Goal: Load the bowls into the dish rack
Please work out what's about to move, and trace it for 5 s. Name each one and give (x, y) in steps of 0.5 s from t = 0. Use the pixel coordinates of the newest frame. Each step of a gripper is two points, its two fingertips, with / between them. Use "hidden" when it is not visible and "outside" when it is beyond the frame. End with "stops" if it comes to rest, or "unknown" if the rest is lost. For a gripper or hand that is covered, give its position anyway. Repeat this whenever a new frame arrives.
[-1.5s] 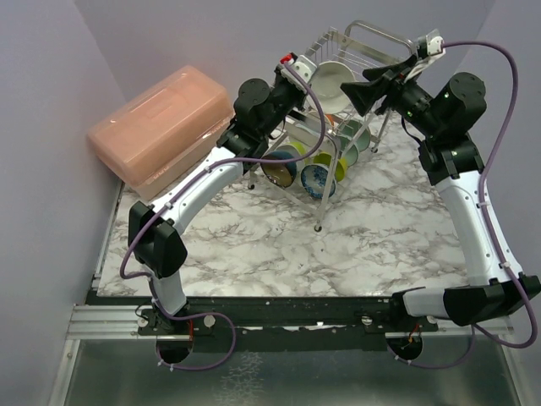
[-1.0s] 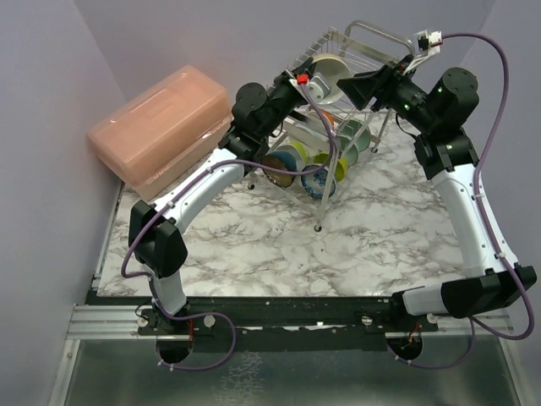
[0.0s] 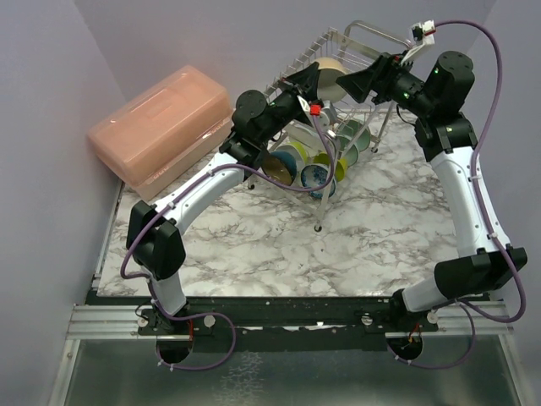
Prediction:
beige ceramic bowl: (327, 79) (326, 82) (326, 84) (327, 87) (329, 79) (331, 72) (333, 61) (332, 69) (329, 68) (335, 68) (334, 68)
robot's left gripper: (319, 65)/(319, 66) (323, 67)/(323, 67) (323, 66)/(323, 66) (323, 60)/(329, 75) (302, 54)/(321, 75) (290, 45)/(312, 58) (288, 52)/(309, 63) (284, 55)/(306, 65) (285, 50)/(308, 59) (284, 52)/(308, 61) (274, 65)/(298, 75)
robot's right gripper: (337, 79)/(355, 75) (336, 83)/(354, 68) (331, 80)/(337, 73) (332, 80)/(332, 79) (340, 70)/(341, 70) (344, 64)/(345, 64) (350, 54)/(351, 54) (342, 65)/(344, 63) (329, 80)/(343, 69) (317, 93)/(338, 75) (316, 79)/(341, 59)

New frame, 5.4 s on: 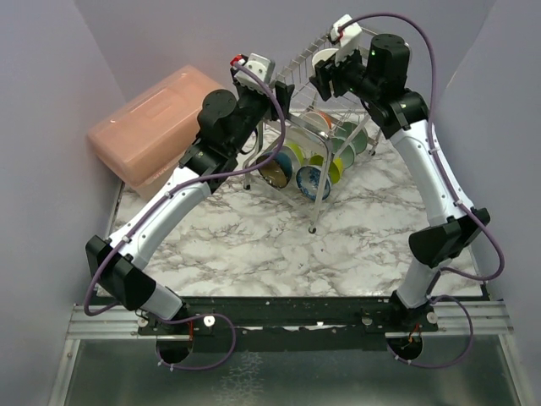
beige ceramic bowl: (334, 68) (333, 68) (330, 73) (326, 82) (322, 85) (320, 90) (319, 91) (318, 93) (319, 93) (317, 99) (315, 103)
robot's left gripper: (268, 74)/(292, 84) (268, 80)/(293, 90) (268, 77)/(293, 88) (272, 74)/(302, 91) (275, 74)/(304, 91) (283, 66)/(310, 84) (293, 67)/(315, 82) (294, 66)/(316, 81) (299, 64)/(319, 78) (305, 66)/(322, 79) (290, 71)/(309, 85)
robot's right gripper: (310, 78)/(328, 63) (314, 77)/(317, 75) (315, 73)/(315, 73) (322, 73)/(322, 73) (324, 73)/(324, 73) (322, 77)/(322, 77) (323, 76)/(323, 76) (322, 78)/(322, 78) (322, 78)/(321, 80) (323, 77)/(323, 79) (338, 69)/(346, 74)

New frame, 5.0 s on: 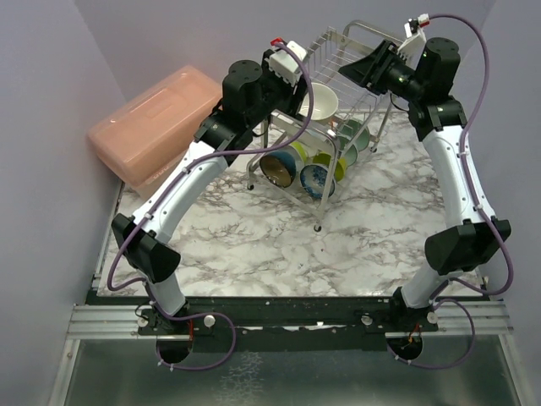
beige ceramic bowl: (315, 103) (315, 103) (316, 104) (321, 100) (331, 88) (332, 75) (330, 74) (323, 74) (316, 71) (319, 68) (324, 65)
robot's left gripper: (290, 72)/(308, 86) (281, 74)/(299, 87) (279, 78)/(300, 92) (281, 73)/(303, 86) (301, 83)/(318, 90) (305, 82)/(329, 87) (316, 81)/(330, 86) (316, 80)/(330, 85) (296, 72)/(316, 80) (305, 69)/(324, 88) (307, 59)/(322, 84)
robot's right gripper: (338, 70)/(347, 74) (334, 86)/(344, 87) (317, 96)/(326, 96) (323, 97)/(324, 97) (340, 78)/(341, 78) (341, 61)/(342, 61) (339, 58)/(340, 58) (338, 62)/(342, 61) (337, 67)/(352, 64) (345, 66)/(363, 65) (337, 75)/(354, 76)

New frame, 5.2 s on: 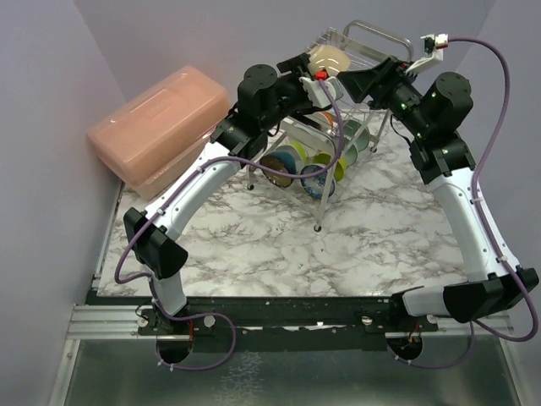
beige ceramic bowl: (326, 64) (325, 65) (321, 64) (316, 65) (319, 80) (325, 102) (322, 108) stops
robot's left gripper: (307, 57)/(320, 83) (304, 53)/(314, 80) (305, 53)/(312, 80) (305, 53)/(311, 79) (303, 50)/(310, 81) (300, 49)/(311, 82) (293, 63)/(319, 90) (273, 60)/(307, 81) (263, 110)/(291, 115) (270, 168)/(289, 181) (315, 191)/(331, 217)
robot's right gripper: (341, 73)/(357, 75) (332, 67)/(339, 73) (332, 70)/(341, 75) (341, 70)/(341, 70) (339, 77)/(339, 77) (340, 78)/(341, 79) (349, 74)/(360, 75) (339, 94)/(348, 93) (341, 103)/(353, 101) (350, 100)/(367, 99) (350, 102)/(367, 102)

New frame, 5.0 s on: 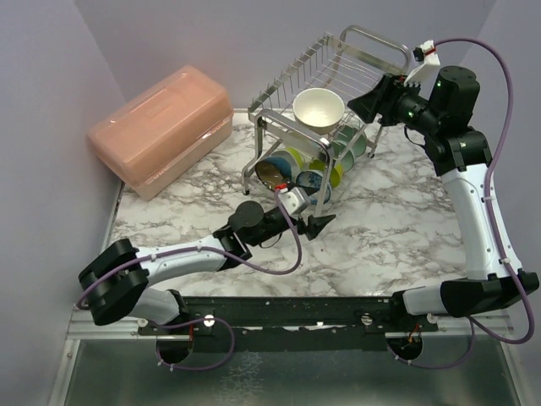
beige ceramic bowl: (319, 111) (319, 111) (294, 118) (273, 126) (281, 122) hidden (279, 111) (289, 110) (300, 109) (308, 108) (314, 107)
two-tier metal dish rack with colourful bowls: (324, 130) (324, 130) (310, 138) (298, 147) stops
robot's left gripper: (319, 189)/(335, 213) (326, 183)/(328, 185) (293, 191)/(295, 192) (249, 186)/(270, 201) (236, 133)/(269, 150) (262, 90)/(291, 102) (254, 88)/(282, 97) (284, 84)/(304, 90) (291, 79)/(313, 86) (300, 81)/(325, 89) (275, 65)/(309, 82)
robot's right gripper: (350, 103)/(367, 102) (342, 102)/(357, 98) (322, 103)/(331, 95) (288, 107)/(291, 104) (288, 106)/(289, 105) (290, 111)/(292, 110) (287, 112)/(288, 111) (287, 115)/(289, 114) (310, 97)/(318, 95) (353, 81)/(363, 80) (363, 84)/(378, 83)

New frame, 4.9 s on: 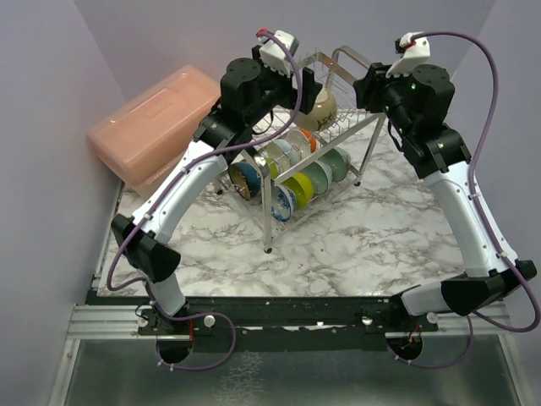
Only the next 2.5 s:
robot's left gripper: (288, 68)/(320, 84) (182, 51)/(226, 60) (134, 144)/(166, 135) (163, 209)/(188, 197) (159, 208)/(186, 197) (164, 200)/(192, 193)
robot's right gripper: (357, 82)/(373, 80) (404, 95)/(417, 99) (408, 159)/(419, 166) (402, 203)/(419, 215) (403, 200)/(427, 213) (402, 188)/(428, 199)

